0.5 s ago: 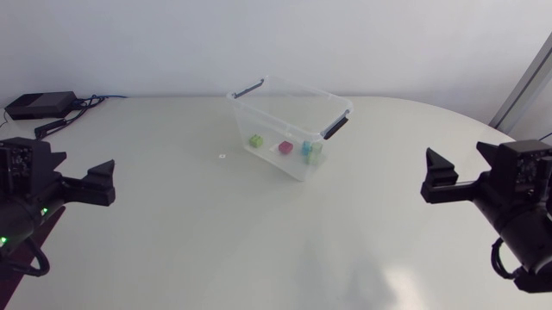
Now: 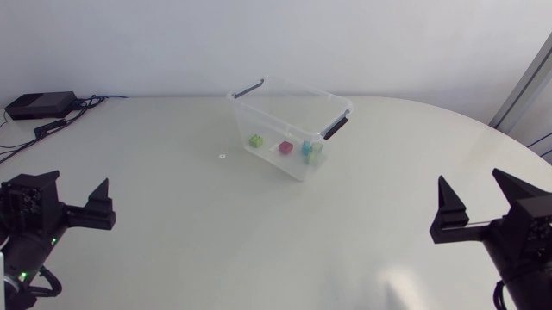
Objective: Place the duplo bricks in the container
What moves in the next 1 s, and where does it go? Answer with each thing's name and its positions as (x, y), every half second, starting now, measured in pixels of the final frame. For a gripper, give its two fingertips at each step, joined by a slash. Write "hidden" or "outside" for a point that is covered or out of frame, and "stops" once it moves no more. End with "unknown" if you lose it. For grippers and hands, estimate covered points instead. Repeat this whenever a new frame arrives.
robot's left gripper: (63, 175)/(114, 184) (56, 179)/(109, 186) (64, 187)/(114, 190)
robot's right gripper: (433, 181)/(489, 174) (435, 188)/(491, 181) (433, 190)/(484, 187)

